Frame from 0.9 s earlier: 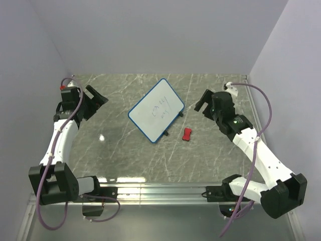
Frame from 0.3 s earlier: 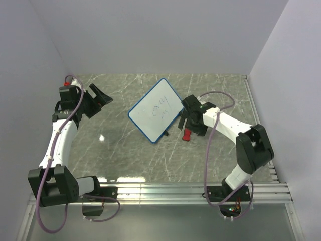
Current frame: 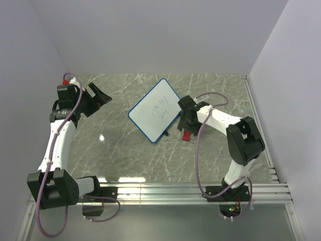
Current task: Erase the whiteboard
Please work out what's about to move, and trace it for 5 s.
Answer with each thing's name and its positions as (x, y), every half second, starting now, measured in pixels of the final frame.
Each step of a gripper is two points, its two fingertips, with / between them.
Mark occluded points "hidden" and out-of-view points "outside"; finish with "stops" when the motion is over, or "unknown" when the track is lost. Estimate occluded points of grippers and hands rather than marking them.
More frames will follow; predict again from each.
red eraser: (187, 134) (186, 133) (168, 102) (160, 95) (160, 99) (168, 109) (168, 108) (165, 90) (169, 98) (171, 102) (166, 88)
robot's left gripper: (99, 107)/(110, 98) (100, 104)/(111, 95) (125, 89)/(134, 83) (142, 94)/(150, 89) (145, 95)/(150, 94) (151, 97)/(152, 97) stops
robot's right gripper: (182, 131)/(194, 135) (187, 134)/(187, 134) (169, 101)/(170, 102) (158, 95)/(160, 96) (159, 99)/(161, 101) (167, 110)/(169, 112) (166, 108)/(169, 110) (163, 88)/(165, 90) (173, 112)/(174, 114) (172, 110)/(174, 112) (164, 88)/(166, 90)

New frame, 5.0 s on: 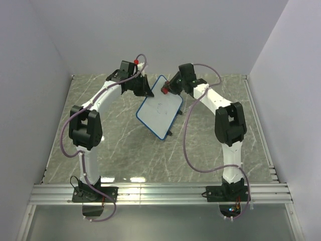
red eraser: (166, 88) (168, 113) (156, 101) (159, 113) (163, 115) (167, 113) (166, 113) (163, 98) (172, 110) (189, 116) (191, 127)
robot's left gripper: (153, 96)/(153, 96) (153, 96)/(153, 96) (153, 96)/(153, 96) (153, 96)/(153, 96) (153, 96)/(153, 96) (154, 96)/(155, 96) (153, 96)/(153, 96) (153, 96)/(153, 96) (155, 96)/(155, 96) (149, 104)/(154, 105) (135, 106)/(151, 107)
robot's right gripper: (164, 88)/(166, 90) (166, 113)/(168, 115) (154, 101)/(156, 102) (158, 113)/(160, 115) (159, 112)/(162, 114) (170, 95)/(172, 97) (163, 114)/(166, 115) (160, 94)/(162, 96) (174, 116)/(177, 118) (188, 117)/(196, 121) (189, 114)/(204, 121)

